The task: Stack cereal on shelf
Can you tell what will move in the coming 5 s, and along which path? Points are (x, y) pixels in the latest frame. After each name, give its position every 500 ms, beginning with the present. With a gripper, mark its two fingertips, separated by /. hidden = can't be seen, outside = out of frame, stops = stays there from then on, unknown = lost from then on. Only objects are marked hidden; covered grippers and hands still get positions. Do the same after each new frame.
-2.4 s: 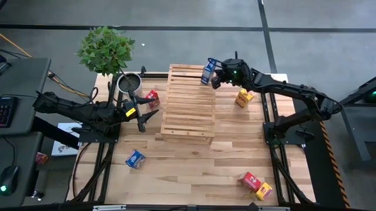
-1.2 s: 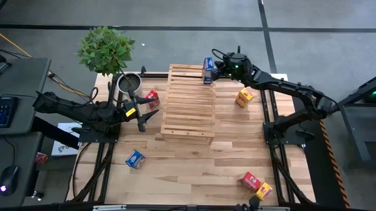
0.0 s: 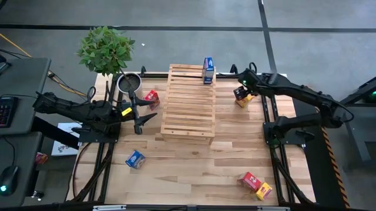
yellow cereal box: (244, 98) (244, 98) (244, 98) (245, 98) (248, 104) (227, 99) (212, 87) stops
robot's right gripper: (242, 90)/(251, 86) (241, 94)/(250, 89) (240, 97)/(248, 91) (245, 99)/(250, 95) (249, 104)/(252, 102) (231, 97)/(234, 95) (213, 87)/(216, 85) (214, 86)/(217, 83) (210, 85)/(216, 80) (208, 80)/(215, 76) (205, 76)/(212, 72)

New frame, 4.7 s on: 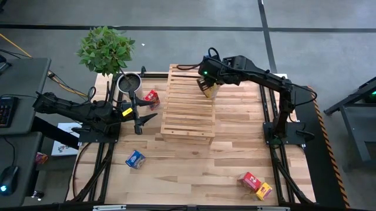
robot's left gripper: (156, 103)/(158, 113) (156, 103)/(158, 114) (156, 104)/(158, 114) (156, 104)/(158, 114) (156, 104)/(158, 114) (156, 104)/(158, 114) (156, 104)/(158, 114) (152, 103)/(153, 113) (152, 104)/(154, 114) (150, 123)/(150, 131) (133, 145)/(137, 151)
robot's right gripper: (208, 78)/(216, 75) (206, 72)/(213, 68) (217, 94)/(218, 93) (225, 90)/(225, 90) (217, 89)/(217, 89) (215, 93)/(215, 93) (215, 96)/(215, 96) (237, 97)/(237, 97) (224, 103)/(229, 100) (224, 93)/(231, 88) (224, 94)/(230, 89)

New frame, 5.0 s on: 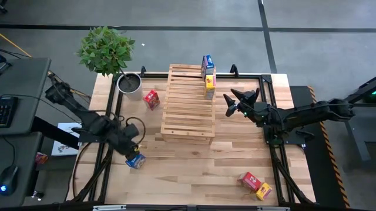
robot's left gripper: (133, 145)/(137, 151) (131, 153)/(136, 160) (131, 151)/(137, 158) (132, 153)/(138, 160) (131, 152)/(137, 159) (131, 151)/(137, 158) (133, 153)/(138, 160) (131, 152)/(136, 159) stops

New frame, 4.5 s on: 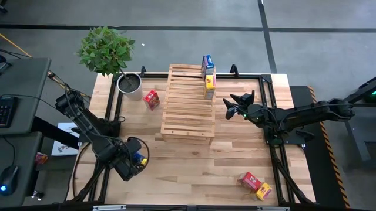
robot's left gripper: (131, 152)/(137, 160) (131, 151)/(136, 158) (131, 150)/(136, 158) (131, 147)/(138, 156) (130, 150)/(138, 160) (130, 152)/(138, 162) (132, 151)/(140, 160) (132, 151)/(139, 160) (134, 155)/(137, 161) (157, 136)/(158, 144) (181, 70)/(182, 78)

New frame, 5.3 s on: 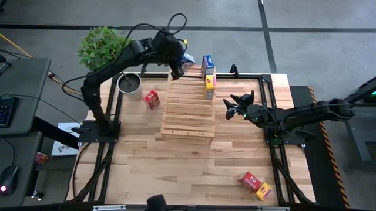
blue cereal box: (185, 61) (190, 63) (189, 67) (191, 69) stops
robot's left gripper: (181, 58)/(183, 64) (184, 61)/(187, 65) (186, 66)/(189, 70) (188, 66)/(192, 70) (189, 63)/(193, 69) (192, 58)/(197, 65) (182, 50)/(183, 52) (171, 59)/(172, 59) (181, 64)/(181, 64) (185, 72)/(185, 72) (188, 76)/(188, 76)

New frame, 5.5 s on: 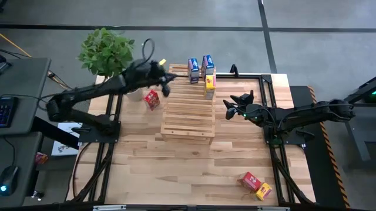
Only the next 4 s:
robot's left gripper: (177, 76)/(177, 76) (160, 108)/(160, 108) stops
robot's right gripper: (223, 100)/(230, 96) (221, 99)/(227, 94) (217, 127)/(220, 119) (239, 161)/(248, 155) (247, 180)/(256, 174) (244, 182)/(253, 176) (246, 182)/(254, 175) stops

